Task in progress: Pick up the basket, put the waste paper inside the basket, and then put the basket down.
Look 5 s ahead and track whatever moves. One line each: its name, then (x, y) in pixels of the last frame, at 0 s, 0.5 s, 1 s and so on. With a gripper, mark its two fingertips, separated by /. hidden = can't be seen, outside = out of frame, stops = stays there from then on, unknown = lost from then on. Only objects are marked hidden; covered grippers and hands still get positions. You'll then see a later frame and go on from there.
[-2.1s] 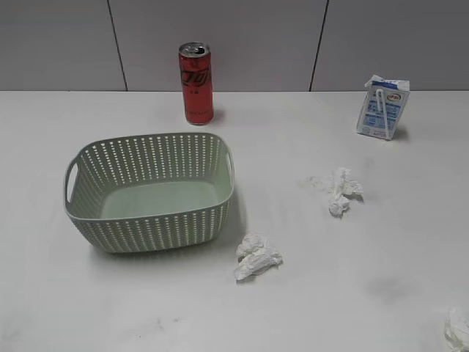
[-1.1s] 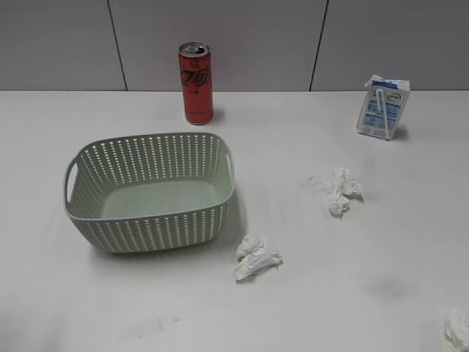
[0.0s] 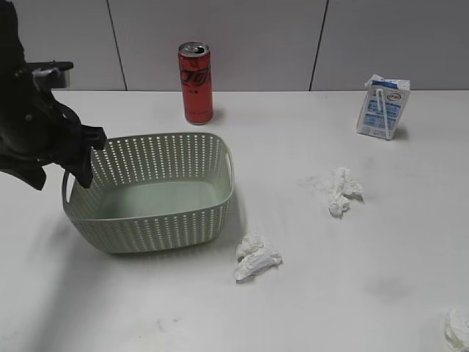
green perforated plastic basket: (149, 192) (149, 192) (145, 191) (140, 190) (136, 188) (132, 187) (127, 186) (123, 185) (118, 184) (114, 182) (109, 181)
left gripper: (40, 190)/(86, 188) (58, 203)/(96, 202) (55, 200)/(90, 199) (51, 198)/(84, 197) (48, 195)/(78, 195) (45, 193)/(71, 193) (42, 190)/(65, 191) (38, 188)/(59, 189) (35, 185)/(53, 186) (32, 183)/(47, 184) (29, 180)/(41, 182)

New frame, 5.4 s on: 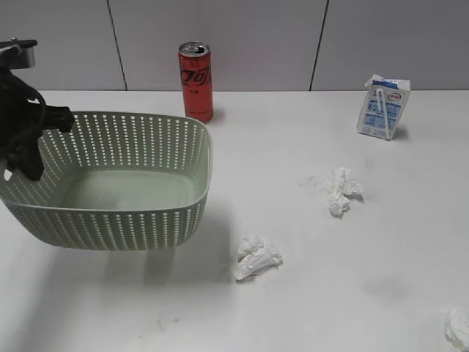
crumpled white paper: (459, 330) (459, 330) (459, 330) (454, 301) (303, 206) (159, 128) (179, 179) (171, 191) stops
crumpled white paper: (343, 191) (343, 191) (343, 191) (343, 191) (343, 191) (343, 191) (343, 191) (343, 191) (324, 189) (243, 177) (163, 165)
right gripper: outside outside (437, 342)/(468, 334) (444, 312)/(462, 306) (297, 213)/(310, 207) (149, 124)/(168, 115) (183, 137)/(229, 121) (322, 136)/(366, 125) (299, 187)/(340, 179) (220, 164)/(259, 153) (142, 141)/(178, 126)

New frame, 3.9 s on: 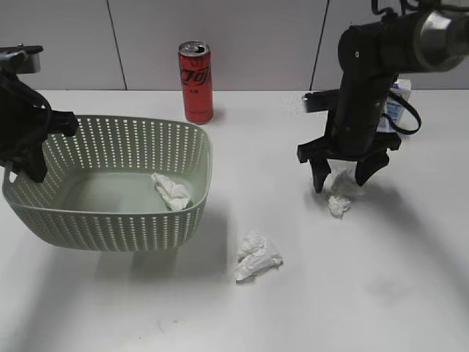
green perforated plastic basket: (108, 183) (109, 182) (109, 182) (101, 183) (59, 186) (44, 186) (47, 184) (54, 180) (67, 174) (79, 172) (117, 167)
crumpled white paper: (171, 191) (172, 191) (173, 190) (166, 190) (126, 192) (114, 189) (118, 186) (126, 179) (137, 172) (147, 172) (180, 169)
crumpled white paper: (343, 191) (263, 180) (182, 168) (113, 196) (66, 199) (52, 198) (56, 196) (64, 192) (77, 186) (93, 183) (128, 180)
crumpled white paper: (257, 257) (257, 257) (257, 257) (257, 257) (257, 257) (263, 263) (255, 246) (163, 128) (102, 157) (102, 169) (138, 166)
left gripper: (30, 180)/(40, 183) (31, 180)/(41, 183) (32, 180)/(42, 183) (32, 180)/(42, 183) outside outside outside outside (0, 180)/(2, 182) (8, 178)/(15, 180) (46, 172)/(54, 175)
right gripper: (318, 193)/(360, 186) (239, 170)/(279, 159) (161, 146)/(198, 133) (131, 151)/(180, 131) (217, 200)/(261, 181) (244, 252)/(286, 233) (238, 239)/(262, 228) (154, 117)/(171, 110) (99, 126)/(139, 111) (214, 76)/(256, 59) outside

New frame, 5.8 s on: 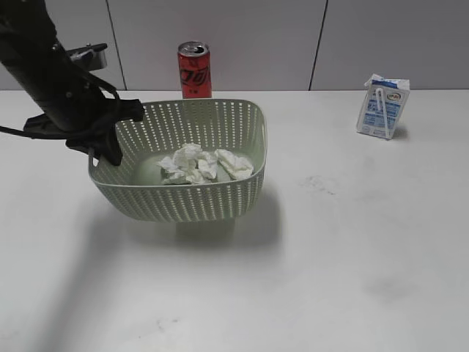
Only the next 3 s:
green perforated plastic basket: (178, 160) (179, 170) (180, 176) stops
crumpled white paper: (234, 164) (228, 176) (228, 181) stops
crumpled white paper: (184, 175) (183, 184) stops
crumpled white paper: (194, 161) (191, 172) (191, 176) stops
left gripper: (108, 163)/(118, 166) (111, 171)/(120, 174) (87, 160)/(121, 157) outside outside outside outside

